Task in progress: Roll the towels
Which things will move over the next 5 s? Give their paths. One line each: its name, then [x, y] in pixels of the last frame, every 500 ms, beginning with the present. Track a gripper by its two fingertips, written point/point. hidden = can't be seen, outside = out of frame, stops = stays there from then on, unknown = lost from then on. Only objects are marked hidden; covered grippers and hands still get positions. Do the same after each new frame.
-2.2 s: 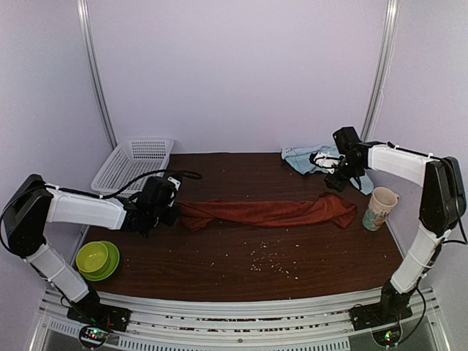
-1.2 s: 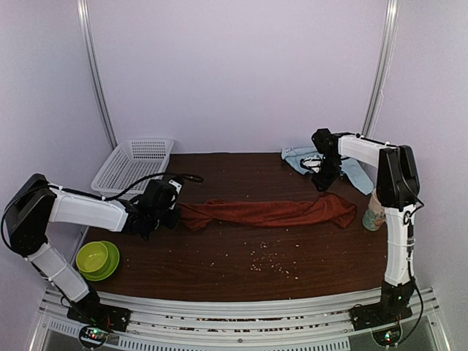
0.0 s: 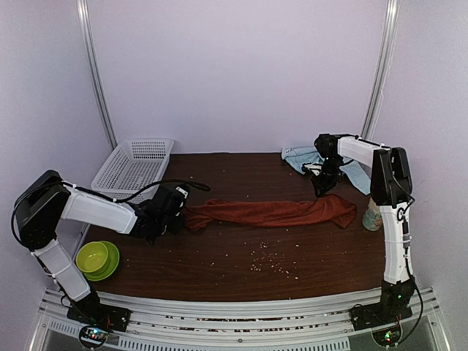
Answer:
red towel: [268, 212] [269, 212] [269, 211] [264, 191] [260, 189] [266, 212] [265, 211] [266, 207] [266, 209] [265, 211] [264, 213]
robot's left gripper: [174, 212]/[174, 212] [176, 213]/[176, 213] [177, 201]/[177, 201] [159, 157]/[159, 157] [133, 142]/[133, 142] [169, 175]/[169, 175] [185, 172]/[185, 172] [181, 172]/[181, 172] [182, 176]/[182, 176] [178, 178]/[178, 178] [176, 178]/[176, 178]
robot's right gripper: [318, 196]/[322, 193] [321, 194]/[324, 192] [324, 183]/[324, 183] [351, 149]/[351, 149] [384, 123]/[384, 123] [351, 169]/[351, 169] [346, 171]/[346, 171] [349, 165]/[349, 165] [348, 172]/[348, 172] [350, 183]/[350, 183] [348, 190]/[348, 190]

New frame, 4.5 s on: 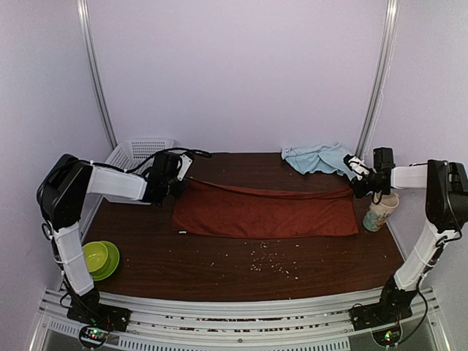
patterned cream mug: [381, 211] [382, 212] [383, 214] [385, 216] [385, 218] [385, 220] [387, 221] stops
robot's left gripper: [178, 177]/[178, 177] [176, 178]/[176, 178] [173, 192]/[173, 192] [171, 191]/[171, 191] [167, 189]/[167, 189] [165, 201]/[165, 201] [164, 207]/[164, 207] [167, 214]/[167, 214] [168, 221]/[168, 221] [168, 225]/[168, 225] [166, 224]/[171, 228]
robot's right gripper: [350, 184]/[350, 184] [348, 192]/[348, 192] [349, 196]/[349, 196] [350, 203]/[350, 203] [350, 207]/[350, 207] [353, 213]/[353, 213] [356, 215]/[356, 215] [358, 216]/[358, 216] [358, 214]/[358, 214] [359, 215]/[359, 215] [357, 223]/[357, 222]

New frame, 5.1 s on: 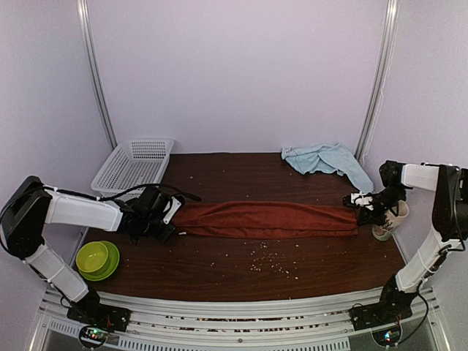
robot's left gripper: [165, 224]/[172, 229] [159, 209]/[180, 225] [194, 198]/[212, 219] [231, 205]/[238, 227] [210, 193]/[224, 216] [201, 194]/[217, 215] [200, 196]/[216, 216] [196, 194]/[213, 214] [193, 193]/[210, 211] [186, 194]/[204, 212] [172, 197]/[192, 211]
robot's right gripper: [357, 224]/[357, 222] [354, 227]/[354, 212] [318, 205]/[320, 189] [287, 225]/[288, 212] [274, 232]/[275, 221] [273, 229]/[274, 223] [272, 226]/[272, 226] [272, 225]/[272, 225] [274, 231]/[274, 231] [274, 240]/[274, 230] [238, 218]/[240, 210]

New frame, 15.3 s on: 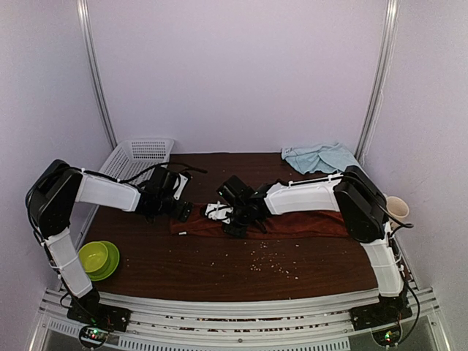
robot's right gripper: [228, 228]/[229, 223] [229, 227]/[230, 222] [227, 224]/[229, 219] [227, 226]/[229, 222] [227, 224]/[229, 220] [228, 221]/[228, 220] [229, 224]/[229, 224] [227, 229]/[227, 229] [225, 227]/[225, 227] [224, 231]/[224, 231] [234, 226]/[240, 210]

